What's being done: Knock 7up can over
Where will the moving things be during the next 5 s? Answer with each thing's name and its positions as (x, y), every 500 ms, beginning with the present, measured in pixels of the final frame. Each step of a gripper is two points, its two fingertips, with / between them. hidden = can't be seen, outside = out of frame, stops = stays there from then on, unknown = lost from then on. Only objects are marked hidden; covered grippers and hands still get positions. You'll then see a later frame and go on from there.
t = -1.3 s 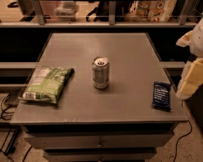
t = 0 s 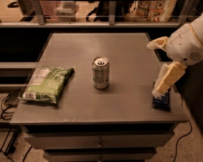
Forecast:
silver 7up can: (101, 72) (101, 72) (101, 72) (101, 72) (101, 72) (97, 71) (100, 68) (108, 62) (113, 60) (116, 64) (113, 70)
robot gripper: (147, 46)/(155, 94) (143, 47)/(151, 94) (132, 47)/(139, 92) (117, 48)/(124, 90) (102, 48)/(108, 87) (92, 55)/(95, 81) (91, 56)/(94, 75) (96, 53)/(100, 70) (101, 50)/(107, 70) (103, 53)/(110, 74) (103, 51)/(114, 81)

